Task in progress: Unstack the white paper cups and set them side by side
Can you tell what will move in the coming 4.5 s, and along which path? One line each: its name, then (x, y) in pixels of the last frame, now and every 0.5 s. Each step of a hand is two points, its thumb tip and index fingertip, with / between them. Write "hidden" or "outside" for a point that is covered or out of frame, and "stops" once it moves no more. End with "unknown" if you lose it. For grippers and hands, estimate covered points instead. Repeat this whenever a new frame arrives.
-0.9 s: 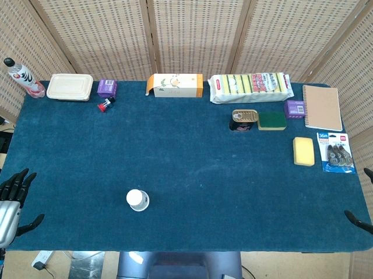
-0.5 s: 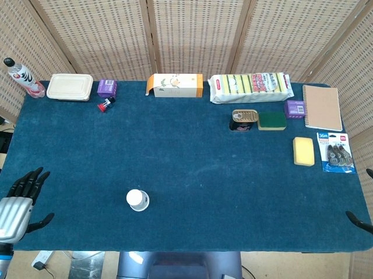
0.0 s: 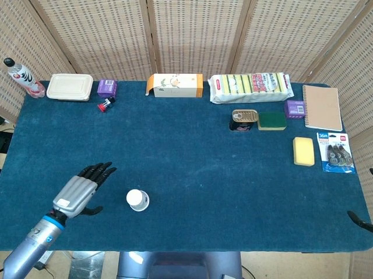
white paper cup: (138, 200) (138, 200) (138, 200) (138, 200) (137, 198) (131, 191) (114, 187) (112, 194) (116, 196) (118, 196)
left robot hand: (102, 208)/(116, 169) (127, 208)/(141, 178) (131, 208)/(144, 181) (131, 208)/(141, 188) (129, 206)/(138, 187) (122, 200)/(131, 180) (104, 196)/(112, 176) (104, 202)/(112, 183) (109, 204)/(118, 180) (112, 203)/(122, 176)

